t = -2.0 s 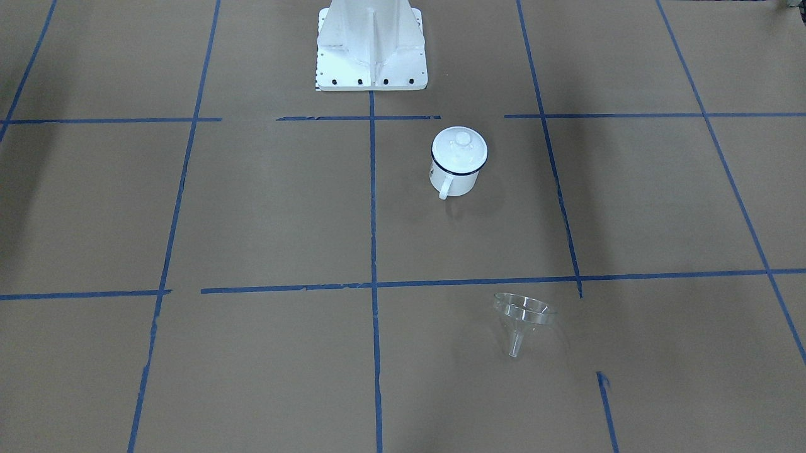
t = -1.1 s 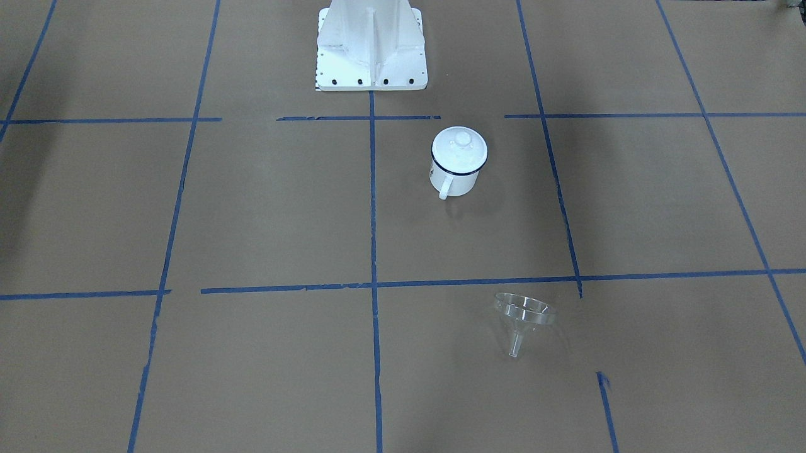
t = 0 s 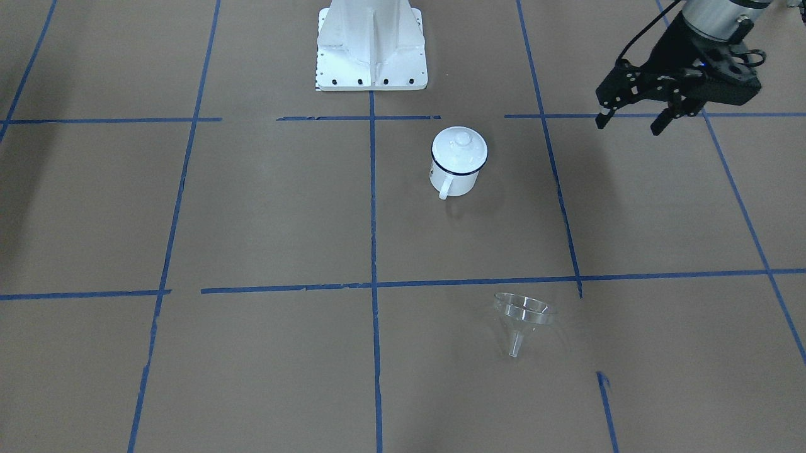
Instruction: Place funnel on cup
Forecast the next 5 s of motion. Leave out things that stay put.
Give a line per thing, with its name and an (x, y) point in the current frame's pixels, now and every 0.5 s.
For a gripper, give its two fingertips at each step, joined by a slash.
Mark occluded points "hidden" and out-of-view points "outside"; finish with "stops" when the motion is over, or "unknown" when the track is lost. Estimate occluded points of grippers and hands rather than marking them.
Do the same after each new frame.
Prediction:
white round lid: (460, 147) (460, 147) (460, 147) (460, 147) (460, 147) (460, 147) (462, 145) (464, 142) (475, 145) (506, 164) (538, 184)
robot's left gripper: (654, 134)/(604, 128) (541, 121)/(492, 121) (481, 124)/(435, 128) (475, 136)/(432, 141) (478, 137)/(438, 142) (475, 137)/(438, 142) (476, 136)/(440, 141) (467, 136)/(449, 139) (484, 124)/(468, 126) (529, 134)/(512, 136) (547, 170)/(532, 171)

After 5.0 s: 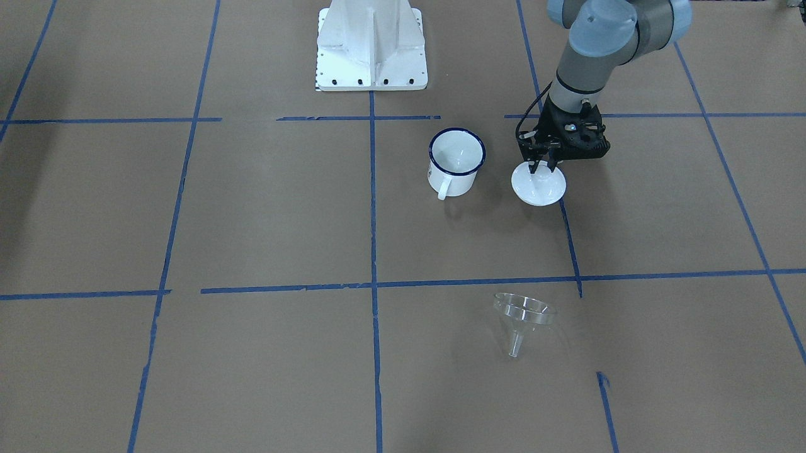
clear funnel: (521, 318) (521, 318) (521, 318) (521, 318) (521, 318) (521, 318) (522, 313) (523, 307) (546, 254) (564, 197) (526, 170)
robot's left gripper: (547, 170)/(532, 171) (549, 180)/(530, 182) (559, 181)/(517, 184) (567, 207)/(530, 223) (556, 274)/(534, 299) (534, 298)/(512, 322) (521, 310)/(506, 324) (507, 312)/(506, 313) (534, 272)/(533, 273) (544, 192)/(543, 192) (483, 138)/(481, 139)

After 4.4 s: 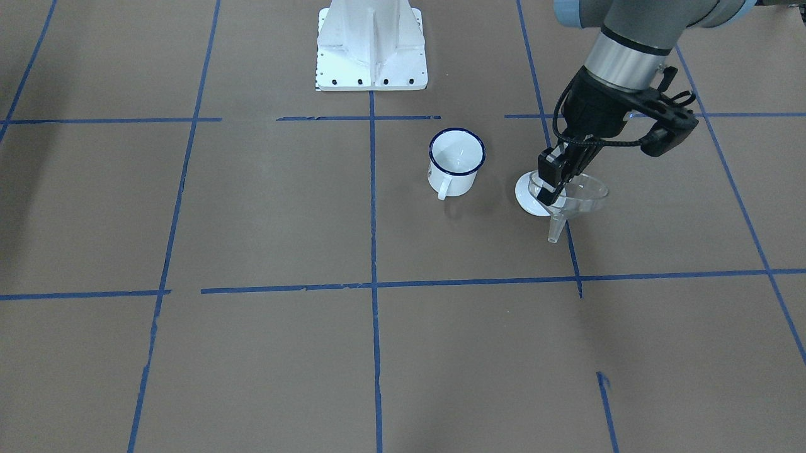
clear funnel: (569, 201) (532, 174) (494, 147) (462, 126) (460, 142) stops
robot's left gripper: (545, 203)/(544, 204) (493, 143)/(491, 144) (450, 119)/(448, 120) (434, 127)/(433, 127) (437, 146)/(432, 148) (454, 144)/(420, 158) (482, 160)/(435, 166) (608, 199)/(553, 197) (794, 222)/(730, 217) outside outside

